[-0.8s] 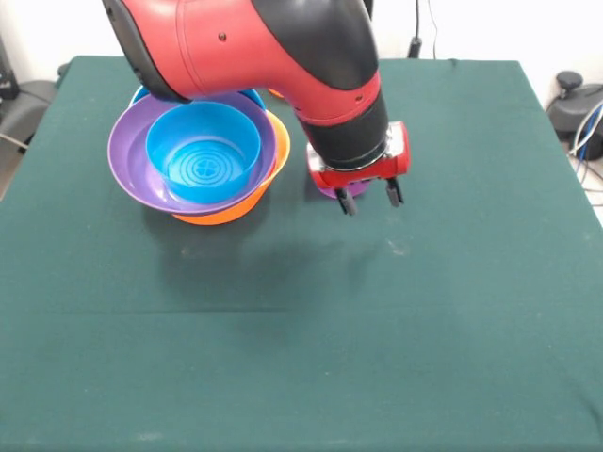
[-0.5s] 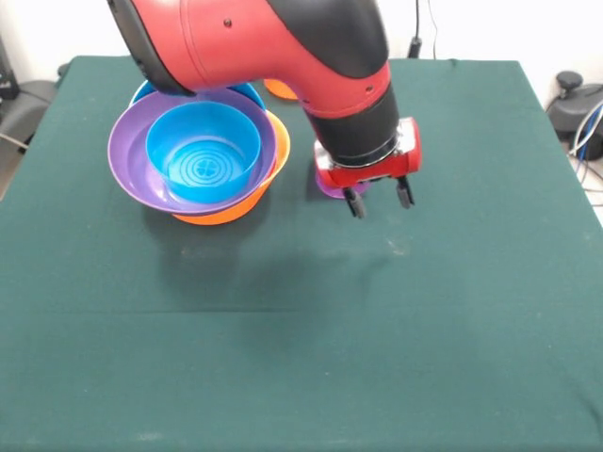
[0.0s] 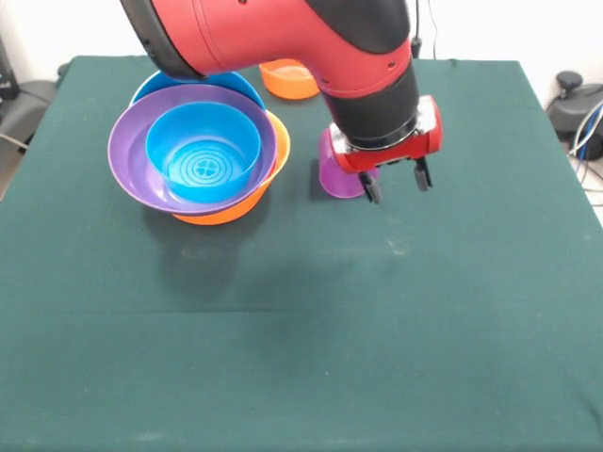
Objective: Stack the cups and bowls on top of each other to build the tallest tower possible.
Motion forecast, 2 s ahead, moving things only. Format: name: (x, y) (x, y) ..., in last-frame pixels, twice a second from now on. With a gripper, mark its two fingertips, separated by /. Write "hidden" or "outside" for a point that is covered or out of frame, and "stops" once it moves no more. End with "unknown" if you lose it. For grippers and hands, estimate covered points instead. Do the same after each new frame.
purple plastic cup: (348, 161) (348, 161) (348, 161) (344, 159) (331, 152)
gripper: (424, 188)/(387, 197) (425, 186)/(389, 195) (422, 180)/(389, 189) (402, 160)/(372, 168) (371, 143)/(342, 150)

